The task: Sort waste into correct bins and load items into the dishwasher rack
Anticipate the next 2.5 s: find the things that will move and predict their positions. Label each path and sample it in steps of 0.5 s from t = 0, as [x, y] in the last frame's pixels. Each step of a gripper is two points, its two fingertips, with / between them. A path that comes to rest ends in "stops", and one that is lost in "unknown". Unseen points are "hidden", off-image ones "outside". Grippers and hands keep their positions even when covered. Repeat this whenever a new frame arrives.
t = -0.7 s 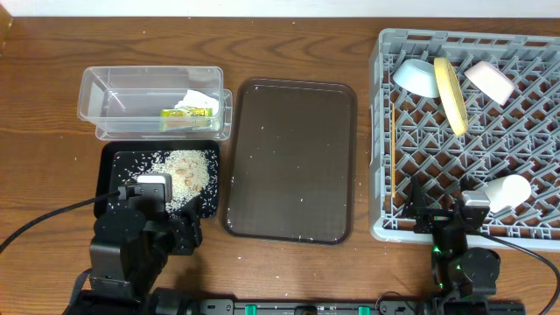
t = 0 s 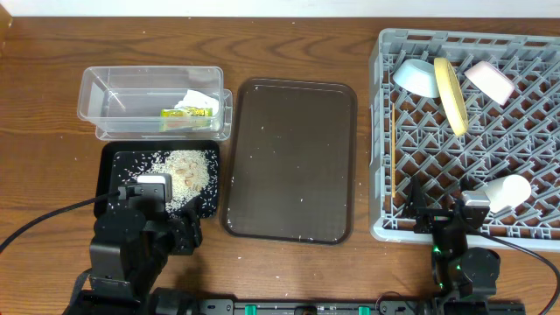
robot's left gripper: [164, 197]/[199, 199] [162, 198]/[197, 199] [167, 191]/[198, 190] [163, 178]/[194, 176] stops

